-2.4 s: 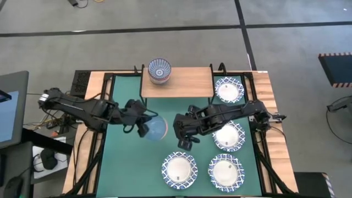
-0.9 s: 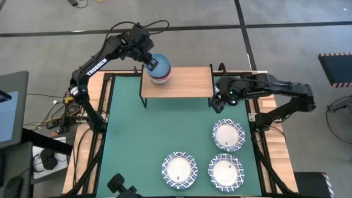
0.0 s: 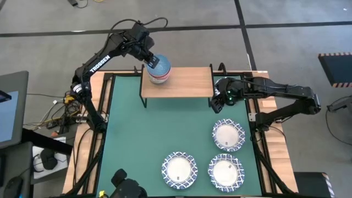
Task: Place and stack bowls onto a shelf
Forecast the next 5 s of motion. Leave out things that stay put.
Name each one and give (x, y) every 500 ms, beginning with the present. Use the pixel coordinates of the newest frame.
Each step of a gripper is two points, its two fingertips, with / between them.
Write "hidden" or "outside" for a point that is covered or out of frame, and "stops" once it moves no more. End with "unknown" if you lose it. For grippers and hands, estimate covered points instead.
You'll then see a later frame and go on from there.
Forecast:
white bowl with blue patterned rim: (229, 90) (229, 90) (229, 90) (229, 90) (229, 90) (229, 90) (229, 89) (230, 89) (230, 88) (225, 79) (218, 70)
robot's left gripper: (152, 58)/(153, 58) (153, 50)/(153, 51) (152, 49)/(153, 50) (157, 54)/(157, 55) (157, 55)/(158, 56) (160, 54)/(160, 55) (159, 49)/(160, 50) (152, 50)/(153, 51) (150, 56)/(151, 57) (157, 73)/(158, 74) (162, 82)/(163, 83)
robot's right gripper: (209, 103)/(214, 98) (209, 103)/(214, 98) (207, 101)/(212, 97) (207, 97)/(213, 94) (217, 89)/(225, 87) (223, 97)/(230, 96) (223, 104)/(228, 100) (225, 103)/(228, 100) (224, 103)/(224, 103) (221, 94)/(221, 94) (214, 87)/(214, 87)

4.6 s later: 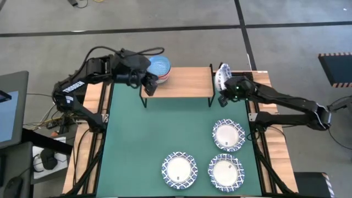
white bowl with blue patterned rim: (223, 77) (217, 68) (196, 69) (192, 72) (195, 74) (194, 77) stops
robot's left gripper: (158, 76)/(159, 77) (162, 83)/(163, 84) (154, 82)/(155, 83) (152, 78)/(152, 79) (158, 74)/(158, 75) (166, 87)/(167, 89) (177, 113)/(178, 118) (178, 132)/(178, 139) (171, 138)/(171, 145) stops
robot's right gripper: (219, 92)/(219, 92) (213, 85)/(213, 85) (193, 85)/(193, 85) (196, 90)/(196, 90) (196, 88)/(199, 83) (193, 94)/(196, 89) (195, 132)/(199, 127) (193, 161)/(197, 158) (187, 167)/(191, 163) stops

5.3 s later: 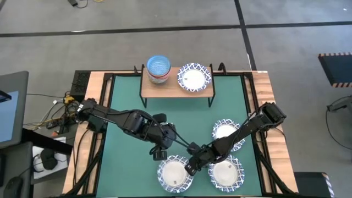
white bowl with blue patterned rim: (175, 174) (176, 177) (174, 176) (177, 171) (180, 145) (185, 112) (191, 78) (194, 61) (194, 69) (194, 74) (195, 76)
robot's left gripper: (170, 137)/(170, 143) (170, 135)/(170, 141) (171, 134)/(171, 140) (170, 138)/(170, 144) (176, 135)/(176, 140) (182, 124)/(182, 124) (189, 72)/(189, 72) (184, 54)/(184, 54) (185, 59)/(185, 59) (184, 62)/(186, 65) (178, 50)/(181, 54)
robot's right gripper: (188, 165)/(190, 163) (190, 162)/(191, 161) (185, 170)/(190, 165) (189, 162)/(189, 161) (194, 144)/(194, 143) (197, 139)/(199, 137) (205, 128)/(209, 124) (204, 117)/(208, 112) (203, 113)/(207, 109) (205, 114)/(208, 110) (212, 115)/(216, 112)

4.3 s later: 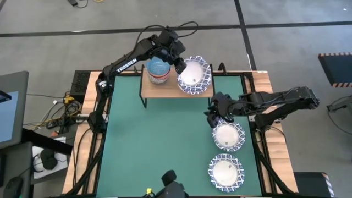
white bowl with blue patterned rim: (194, 73) (195, 75) (195, 77) (195, 79) (196, 82) (197, 84) (197, 84) (196, 81) (193, 77) stops
robot's left gripper: (185, 62)/(186, 64) (181, 58)/(185, 61) (181, 58)/(184, 61) (184, 63)/(186, 66) (181, 57)/(183, 61) (181, 66)/(183, 71) (179, 56)/(181, 61) (183, 59)/(186, 63) (175, 74)/(177, 79) (184, 93)/(186, 98) (190, 100)/(191, 105)
robot's right gripper: (204, 113)/(208, 109) (212, 115)/(216, 111) (212, 115)/(216, 112) (212, 115)/(216, 111) (212, 114)/(216, 110) (211, 113)/(216, 109) (211, 112)/(215, 109) (200, 97)/(205, 94) (207, 109)/(212, 105) (222, 128)/(226, 124) (229, 128)/(235, 124)

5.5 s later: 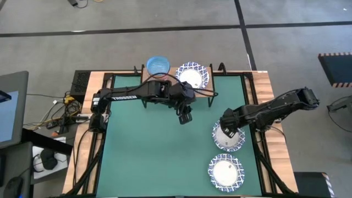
white bowl with blue patterned rim: (229, 135) (227, 135) (219, 132) (210, 129) (203, 124) (198, 102) (195, 74) (193, 76) stops
robot's left gripper: (191, 104)/(192, 109) (189, 114)/(191, 118) (195, 111)/(196, 115) (197, 111)/(198, 116) (197, 113)/(197, 115) (194, 91)/(194, 91) (187, 59)/(187, 59) (187, 61)/(188, 62) (185, 47)/(189, 53) (191, 60)/(194, 66) (200, 88)/(202, 94)
robot's right gripper: (232, 127)/(236, 122) (230, 128)/(232, 125) (224, 125)/(224, 125) (215, 120)/(216, 119) (210, 115)/(210, 114) (207, 109)/(208, 107) (213, 93)/(216, 90) (215, 85)/(218, 82) (220, 92)/(224, 88) (219, 112)/(223, 108) (222, 128)/(228, 122)

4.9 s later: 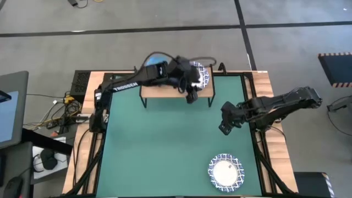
white bowl with blue patterned rim: (226, 173) (226, 173) (225, 173) (221, 172) (217, 171) (199, 153) (188, 136) (185, 129) (185, 114) (191, 97) (202, 81)
robot's left gripper: (200, 82)/(202, 88) (184, 102)/(185, 106) (178, 127)/(178, 131) (174, 137)/(173, 141) (172, 139)/(172, 143) (177, 130)/(178, 136) (178, 119)/(180, 126) (179, 120)/(179, 120) (179, 102)/(179, 102) (182, 85)/(182, 85) (194, 70)/(194, 70)
robot's right gripper: (221, 125)/(227, 119) (224, 140)/(229, 135) (225, 151)/(229, 145) (230, 161)/(232, 154) (222, 160)/(222, 159) (205, 142)/(205, 142) (195, 125)/(196, 125) (192, 117)/(192, 117) (197, 105)/(200, 99) (219, 87)/(224, 82) (223, 82)/(228, 77)

